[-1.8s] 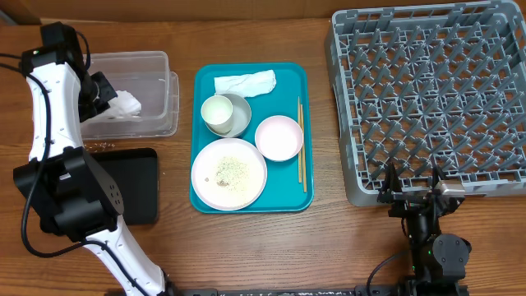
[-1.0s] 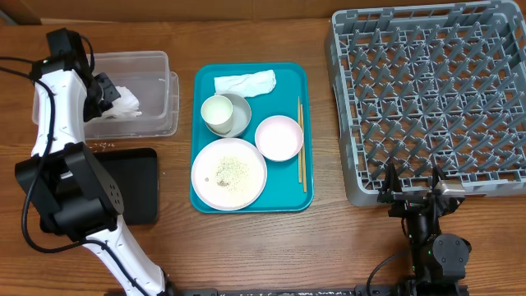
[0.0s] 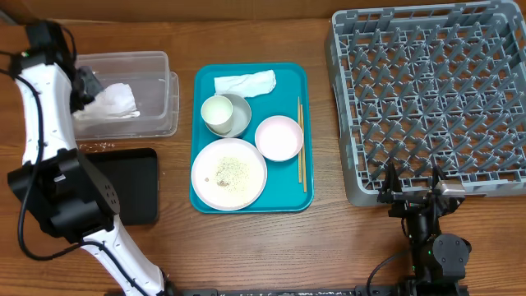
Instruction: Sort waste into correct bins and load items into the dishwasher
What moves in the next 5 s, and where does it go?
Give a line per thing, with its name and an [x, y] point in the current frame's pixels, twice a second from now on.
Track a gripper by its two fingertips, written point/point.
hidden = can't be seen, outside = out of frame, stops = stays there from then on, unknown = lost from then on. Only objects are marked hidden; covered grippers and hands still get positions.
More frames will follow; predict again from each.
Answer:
robot's left gripper: [84, 101]/[84, 101] [74, 79]/[107, 52] [131, 60]/[158, 41] [126, 63]/[168, 49] [124, 64]/[165, 50] [180, 56]/[217, 46] [207, 28]/[251, 26] [227, 33]/[266, 34] [226, 67]/[260, 72] [227, 83]/[259, 88] [241, 86]/[244, 87]
robot's right gripper: [390, 164]/[432, 167] [390, 164]/[432, 167] [390, 164]/[432, 167] [390, 164]/[432, 167] [384, 165]/[424, 153] [381, 164]/[420, 156] [377, 167]/[413, 165] stops

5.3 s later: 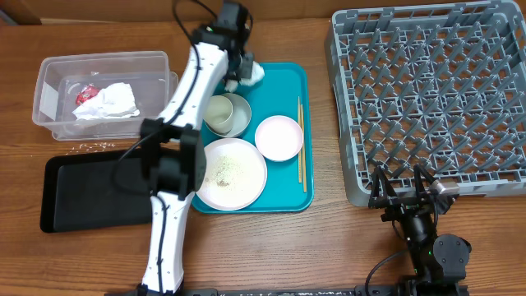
white paper napkin: [245, 76] [127, 36] [118, 71] [108, 99] stops
robot's left gripper: [234, 70]/[234, 70] [114, 45]/[114, 45] [103, 98]/[117, 83] [82, 79]/[105, 56] [32, 90]/[67, 53] stops
robot's right gripper: [377, 167]/[413, 165] [377, 167]/[413, 165] [377, 167]/[413, 165] [377, 167]/[413, 165] [385, 162]/[424, 155] [427, 186]/[479, 166] [403, 84]/[457, 59] [286, 76]/[323, 59] [239, 145]/[268, 122] [247, 129]/[282, 123] [255, 133]/[281, 134]

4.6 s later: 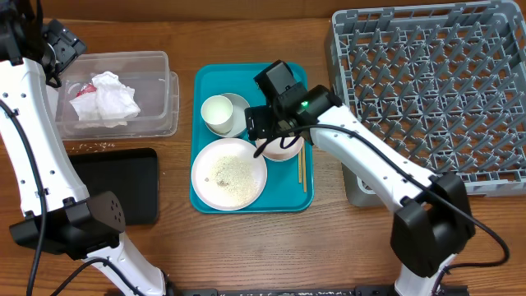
small pink bowl: [279, 138] [279, 138] [279, 138] hidden hidden hidden [275, 126] [346, 79] [375, 70] [389, 74] [389, 89]
robot's right gripper: [251, 128]/[282, 126] [254, 138]/[280, 137] [253, 138]/[275, 136] [247, 145]/[267, 142] [252, 144]/[266, 142] [259, 146]/[264, 145] [259, 134]/[259, 134] [321, 62]/[321, 62] [392, 47]/[392, 47] [394, 62]/[394, 62] [398, 73]/[398, 73]

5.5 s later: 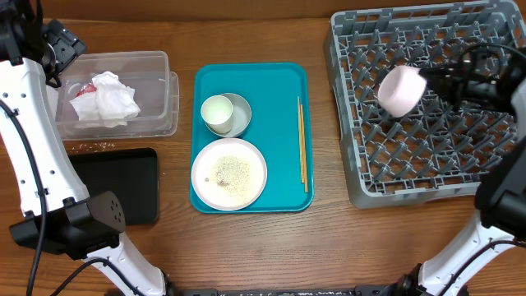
small pink bowl: [402, 90] [409, 95] [416, 100] [419, 102] [420, 101] [420, 100] [420, 99] [422, 103] stops
robot's right gripper: [421, 74]/[421, 75] [460, 65]/[463, 100] [410, 75]/[427, 103] [335, 92]/[370, 99] [334, 100]/[363, 100] [341, 104]/[349, 105] [342, 93]/[348, 95] [344, 87]/[351, 90] [344, 88]/[352, 92] [344, 89]/[361, 96] [313, 79]/[327, 82]

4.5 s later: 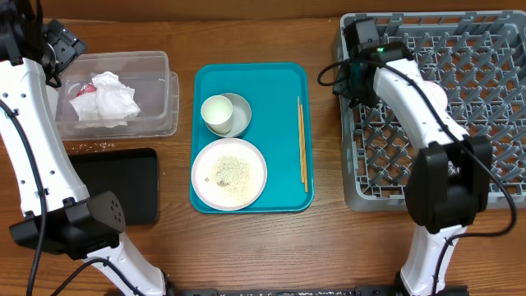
robot's right gripper: [344, 89]/[361, 96] [313, 79]/[327, 82] [288, 118]/[302, 119] [289, 126]/[303, 127] [291, 133]/[304, 133] [294, 132]/[308, 131] [288, 126]/[302, 125] [288, 131]/[301, 131] [292, 131]/[306, 130] [282, 130]/[294, 129] [283, 129]/[295, 128]

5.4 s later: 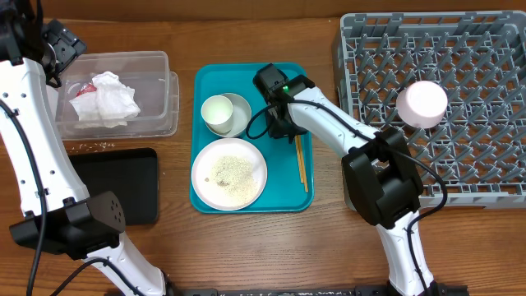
wooden chopstick: [297, 140] [297, 140] [298, 140] [298, 140] [298, 140] [298, 140] [298, 140] [294, 142] [296, 136] [341, 106] [375, 88]
robot's right gripper: [284, 131]/[296, 129] [284, 132]/[296, 130] [284, 128]/[297, 126] [285, 127]/[299, 125] [284, 125]/[298, 124] [290, 123]/[303, 122] [287, 123]/[301, 122] [287, 126]/[299, 126] [297, 129]/[297, 129] [347, 72]/[347, 72] [377, 67]/[378, 67]

